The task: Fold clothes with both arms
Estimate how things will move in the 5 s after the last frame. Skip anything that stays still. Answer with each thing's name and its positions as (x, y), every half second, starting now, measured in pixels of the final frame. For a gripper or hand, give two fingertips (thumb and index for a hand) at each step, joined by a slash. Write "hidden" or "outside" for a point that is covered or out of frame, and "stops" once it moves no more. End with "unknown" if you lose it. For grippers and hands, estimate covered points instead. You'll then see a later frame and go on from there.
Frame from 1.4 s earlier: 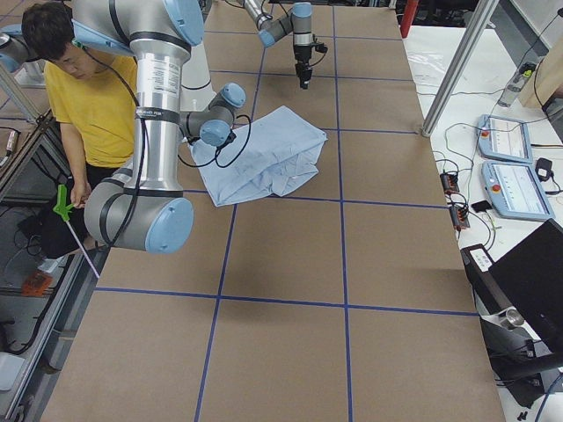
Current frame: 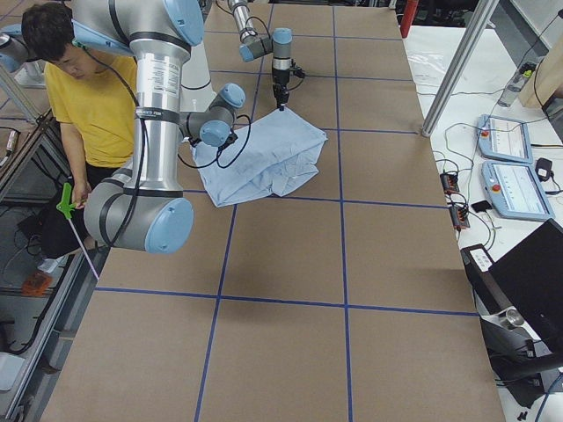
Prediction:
light blue shirt: (259, 156) (268, 152) (277, 148) (287, 144) (302, 140) (311, 138) stops
robot's left gripper: (279, 108)/(282, 111) (281, 110)/(281, 110) (294, 104)/(294, 104) (326, 100)/(326, 100) (361, 106)/(361, 106) (367, 108)/(368, 108) (360, 91)/(364, 92) (360, 84)/(365, 84) (355, 86)/(359, 86) (350, 90)/(354, 90) (350, 91)/(354, 90)
robot's right gripper: (193, 145)/(193, 145) (194, 145)/(194, 145) (200, 142)/(193, 147) (215, 135)/(200, 146) (255, 120)/(239, 133) (284, 120)/(270, 134) (284, 128)/(274, 143) (266, 132)/(267, 145) (262, 133)/(266, 143) (259, 137)/(264, 146) (259, 143)/(265, 151)

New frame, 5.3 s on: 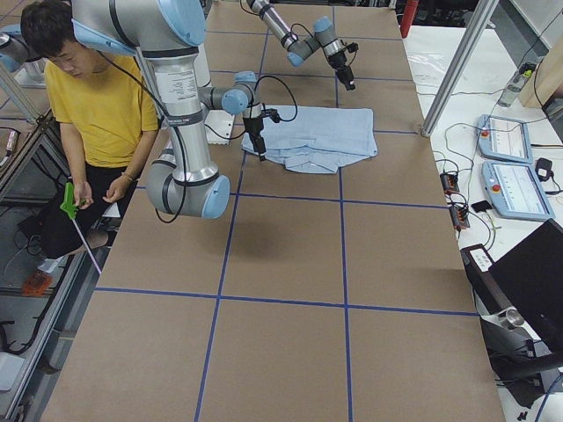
green-handled reacher tool: (85, 246) (87, 244) (89, 241) (91, 237) (91, 236) (70, 242) (49, 247) (39, 251) (44, 247) (73, 236) (99, 229)
hand on the left: (91, 200)/(82, 208) (91, 199)/(82, 208) (91, 199)/(82, 207) (91, 198)/(83, 205) (88, 195)/(82, 202) (76, 190)/(69, 196) (64, 185)/(56, 190) (64, 184)/(56, 188) (62, 182)/(54, 186) (74, 179)/(66, 183) (88, 186)/(77, 193)
robot's left gripper: (350, 90)/(354, 90) (350, 90)/(353, 89) (343, 87)/(347, 86) (341, 86)/(344, 85) stops
robot's right gripper: (257, 153)/(263, 161) (254, 156)/(259, 165) (266, 142)/(271, 151) (278, 145)/(283, 154) (284, 150)/(289, 159) (280, 157)/(285, 168) (289, 145)/(294, 156) (300, 137)/(305, 147) (304, 141)/(309, 151) (303, 145)/(308, 155) (302, 152)/(308, 162)

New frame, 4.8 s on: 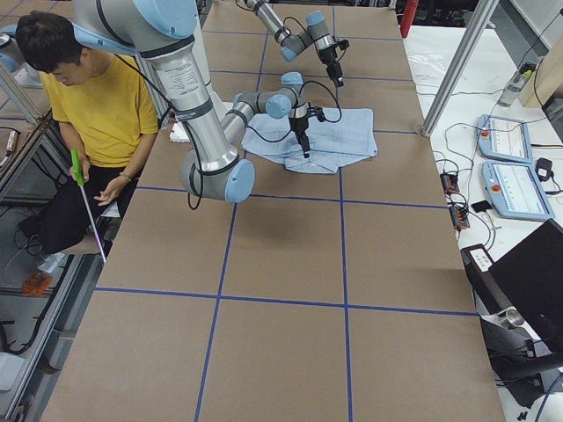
green-handled reacher tool: (94, 229) (104, 229) (113, 230) stops
hand on the left: (87, 178)/(77, 182) (90, 197)/(77, 206) (92, 216)/(77, 231) (77, 232)/(65, 244) (60, 248)/(54, 256) (59, 249)/(51, 257) (57, 248)/(49, 256) (56, 248)/(48, 256) (55, 248)/(46, 256) (51, 251)/(42, 258) (50, 253)/(43, 261)
hand on the right: (100, 193)/(95, 199) (102, 203)/(102, 210) (103, 213)/(110, 220) stops
robot's left gripper: (339, 88)/(342, 87) (339, 87)/(342, 86) (338, 87)/(342, 85) (331, 80)/(334, 78) (330, 79)/(333, 77) (330, 78)/(333, 76) stops
robot's right gripper: (302, 148)/(307, 158) (301, 161)/(308, 171) (296, 161)/(301, 172) (279, 137)/(273, 151) (262, 127)/(246, 137) (256, 127)/(239, 135) (261, 131)/(243, 139) (259, 138)/(242, 145) (257, 140)/(241, 147) (255, 141)/(242, 147) (253, 142)/(243, 147)

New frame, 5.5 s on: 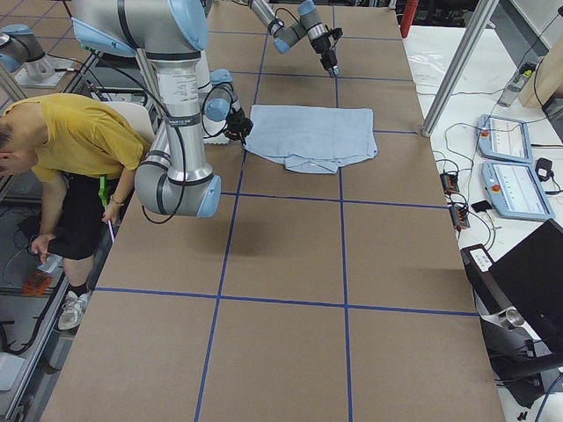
green-handled reacher tool: (113, 232) (113, 232) (112, 232) (111, 232) (111, 232) (109, 233) (106, 233) (104, 234) (103, 233) stops
hand on the left: (48, 254)/(43, 264) (51, 258)/(46, 268) (57, 257)/(52, 268) (71, 241)/(70, 258) (84, 222)/(81, 235) (90, 219)/(88, 232) (95, 217)/(94, 229) (99, 215)/(97, 227) (99, 213)/(97, 225) (99, 212)/(97, 222) (96, 208)/(94, 219)
hand on the right: (104, 218)/(109, 223) (104, 218)/(109, 223) (103, 218)/(109, 223) (102, 218)/(108, 223) (102, 218)/(107, 223) (100, 218)/(105, 225) (99, 219)/(102, 226) (97, 217)/(100, 225) (96, 212)/(99, 220) (94, 207)/(98, 215) (91, 206)/(96, 214)
robot's left gripper: (334, 78)/(337, 76) (331, 81)/(334, 78) (300, 84)/(305, 82) (265, 92)/(270, 90) (255, 106)/(260, 105) (255, 106)/(260, 106) (254, 105)/(259, 106) (253, 105)/(258, 106) stops

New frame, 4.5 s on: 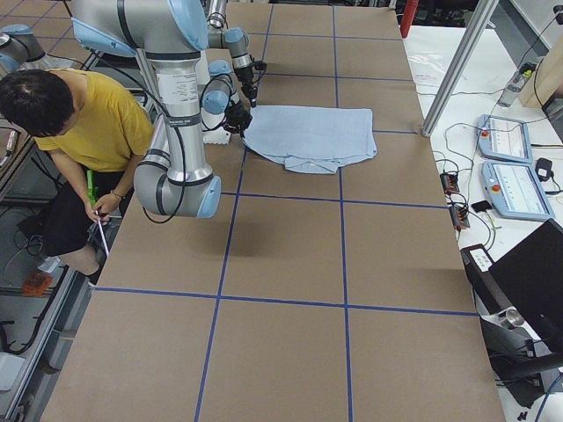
light blue shirt: (311, 138) (312, 137) (313, 135) (322, 137) (330, 138) (337, 139) (341, 138) stops
robot's left gripper: (254, 107)/(255, 107) (254, 105)/(254, 105) (262, 93)/(263, 93) (297, 85)/(297, 85) (331, 89)/(331, 89) (356, 100)/(356, 100) (366, 104)/(366, 104) (369, 104)/(369, 104) (370, 98)/(376, 99) (366, 77)/(372, 80) (362, 40)/(361, 46)
robot's right gripper: (243, 138)/(243, 138) (243, 137)/(243, 137) (254, 128)/(254, 128) (283, 120)/(283, 121) (325, 125)/(325, 125) (365, 130)/(365, 130) (376, 140)/(376, 140) (378, 144)/(378, 144) (385, 137)/(374, 148) (390, 154)/(380, 171) (397, 203)/(397, 226)

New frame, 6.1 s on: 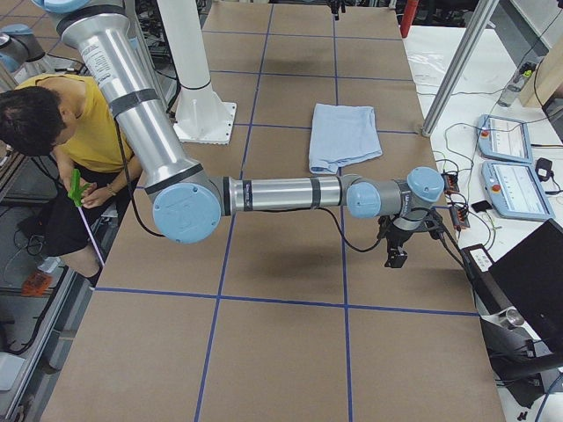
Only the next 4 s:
green-handled reacher tool: (91, 234) (94, 234) (97, 233) (99, 234) (91, 243) (83, 252) (76, 261) (88, 248) (102, 233)
hand on the left: (80, 187)/(74, 198) (85, 185)/(80, 194) (90, 183)/(85, 191) (94, 181)/(90, 188) (94, 177)/(89, 187) (95, 173)/(90, 186) (97, 172)/(91, 184) (95, 174)/(90, 187) (92, 177)/(88, 190)
hand on the right: (84, 200)/(86, 207) (90, 204)/(92, 211) (96, 208)/(98, 216) (101, 212)/(104, 220) (99, 211)/(101, 219) (98, 210)/(99, 218) (98, 210)/(99, 218) (100, 209)/(102, 217) (104, 207)/(105, 215)
robot's left gripper: (343, 13)/(337, 21) (342, 8)/(336, 15) (340, 7)/(335, 14) (340, 7)/(334, 14) (341, 7)/(335, 13) (342, 6)/(336, 13) (341, 6)/(335, 13) (336, 7)/(331, 14) outside/(331, 4)
robot's right gripper: (379, 239)/(386, 265) (369, 243)/(376, 269) (367, 243)/(374, 268) (362, 239)/(368, 265) (361, 238)/(366, 265) (361, 238)/(366, 264) (361, 238)/(367, 264) (360, 239)/(366, 266) (359, 242)/(364, 269)

